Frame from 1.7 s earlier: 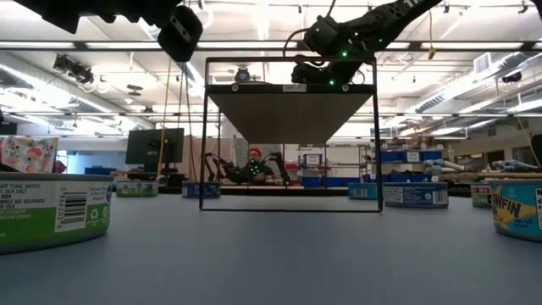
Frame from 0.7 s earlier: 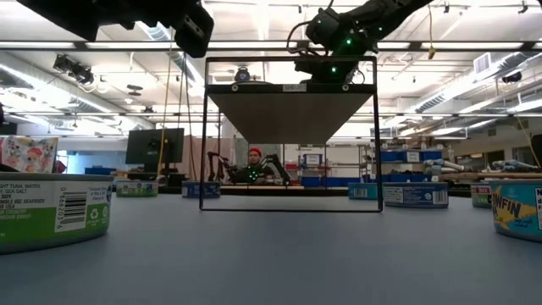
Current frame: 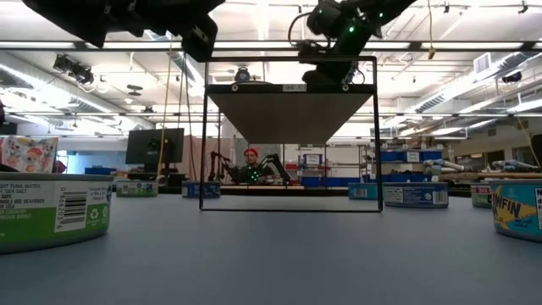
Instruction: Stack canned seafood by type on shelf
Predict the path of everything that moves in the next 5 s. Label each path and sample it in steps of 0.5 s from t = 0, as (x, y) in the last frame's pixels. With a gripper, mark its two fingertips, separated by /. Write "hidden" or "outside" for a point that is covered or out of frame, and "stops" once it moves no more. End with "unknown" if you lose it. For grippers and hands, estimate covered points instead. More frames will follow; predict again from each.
green-label tuna can: (36, 213) (36, 213) (36, 213) (36, 213) (36, 213) (36, 213) (36, 213) (36, 213) (36, 212) (39, 210) (45, 205)
robot's left gripper: outside (225, 1)/outside (226, 7)/(226, 7) (203, 17)/(202, 17) (80, 13)/(79, 12) outside (56, 85)/(55, 85) (63, 130)/(63, 130) (48, 157)/(48, 157) (30, 179)/(30, 179) (26, 169)/(26, 169)
robot's right gripper: (309, 110)/(310, 110) (315, 120)/(315, 120) (316, 106)/(317, 106) (302, 73)/(302, 73) (319, 46)/(319, 46) (320, 46)/(320, 46) (322, 43)/(322, 43) (323, 44)/(323, 45) (325, 47)/(325, 47) stops

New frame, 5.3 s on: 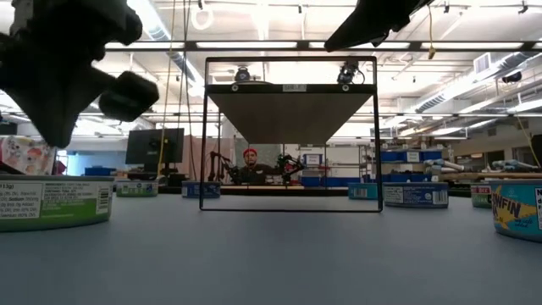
green-label tuna can: (47, 203) (42, 202) (45, 196) (71, 193) (78, 193) stops
black wire-frame shelf: (291, 133) (291, 133) (291, 133) (291, 133) (291, 133) (291, 133) (291, 133) (288, 133) (273, 132) stops
robot's left gripper: (55, 144)/(55, 144) (44, 184)/(44, 184) (49, 186)/(49, 186) (80, 177)/(80, 177) (38, 131)/(38, 131) outside outside outside outside (17, 185)/(17, 185) (32, 176)/(32, 176)
robot's right gripper: (326, 48)/(326, 48) (329, 52)/(328, 52) (331, 55)/(331, 56) (332, 57)/(332, 57) (331, 56)/(331, 57) (331, 56)/(331, 56) (329, 53)/(329, 53) (322, 49)/(322, 50) (290, 52)/(290, 53) (321, 31)/(321, 31) (335, 68)/(336, 68)

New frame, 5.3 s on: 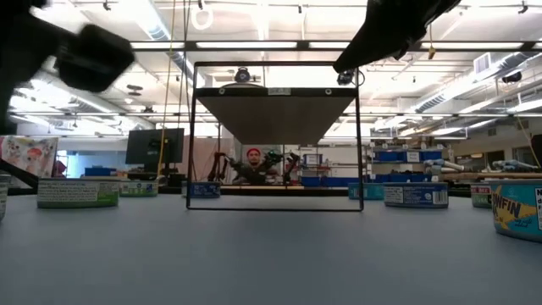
teal yellowfin tuna can: (2, 198) (8, 201) (14, 203) (44, 204) (89, 203) (133, 202) (154, 201) (164, 195) (159, 169) (193, 151) (236, 143)
robot's left gripper: outside outside outside (82, 180)/(82, 180) (157, 147)/(157, 147) (107, 147)/(87, 148) (115, 182)/(81, 191) (123, 195)/(116, 198) (124, 142)/(124, 142) (179, 113)/(179, 113) (246, 81)/(246, 81)
robot's right gripper: (334, 73)/(334, 73) (341, 64)/(341, 65) (366, 11)/(366, 11) (367, 1)/(367, 1) outside (359, 2)/(359, 3) (359, 4)/(358, 6) (358, 4)/(358, 5) outside/(353, 1) (326, 54)/(321, 58) (308, 135)/(300, 110)

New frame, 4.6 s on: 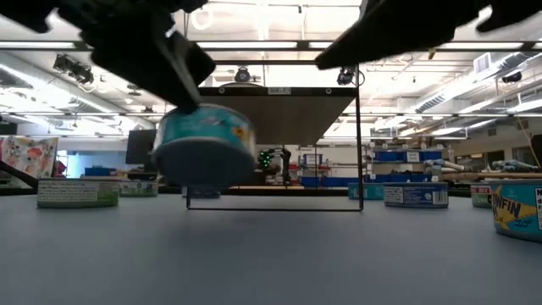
teal yellowfin tuna can: (205, 147) (244, 142) (277, 138) (292, 139) (291, 141) (286, 135) (281, 127) (285, 143) (284, 163) (284, 170) (286, 170)
robot's left gripper: (194, 106)/(194, 106) (251, 87)/(251, 87) (288, 87)/(288, 87) (293, 86)/(293, 86) (276, 61)/(271, 45) outside outside outside stops
robot's right gripper: (322, 70)/(316, 71) (307, 138)/(300, 111) (308, 144)/(297, 113) (306, 139)/(298, 118) (310, 124)/(302, 108) (299, 124)/(291, 110) (296, 109)/(285, 98) (298, 124)/(287, 113) (289, 149)/(289, 149) (290, 157)/(297, 161) (297, 117)/(302, 131)

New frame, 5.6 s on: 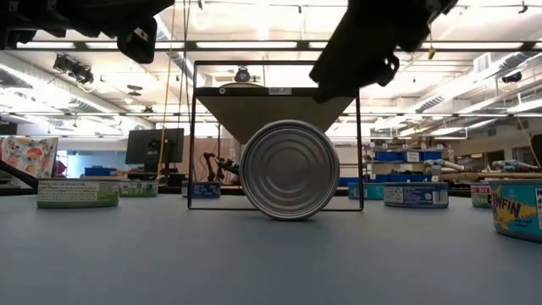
teal yellowfin tuna can: (290, 170) (290, 170) (290, 170) (290, 170) (286, 166) (293, 114) (303, 51) (313, 52) hidden hidden hidden
robot's right gripper: (315, 83)/(317, 102) (304, 80)/(311, 102) (292, 97)/(300, 109) (295, 123)/(300, 131) (293, 140)/(294, 140) outside outside (317, 62)/(315, 50) (297, 101)/(295, 90) (297, 107)/(295, 93) (292, 111)/(291, 94)

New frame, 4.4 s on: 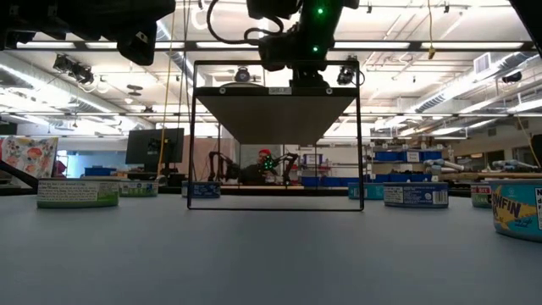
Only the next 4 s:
robot's left gripper: (171, 3)/(169, 1) (170, 3)/(169, 1) (170, 3)/(169, 2) (170, 3)/(169, 2) (173, 7)/(172, 5) (179, 12)/(178, 10) (193, 23)/(192, 21) (231, 50)/(231, 49) (229, 77)/(229, 76)
robot's right gripper: (297, 106)/(296, 93) (293, 110)/(292, 93) (291, 113)/(293, 100) (288, 114)/(290, 103) (316, 73)/(317, 72) (321, 116)/(321, 116) (317, 113)/(317, 113) (318, 83)/(318, 83) (317, 85)/(317, 85)

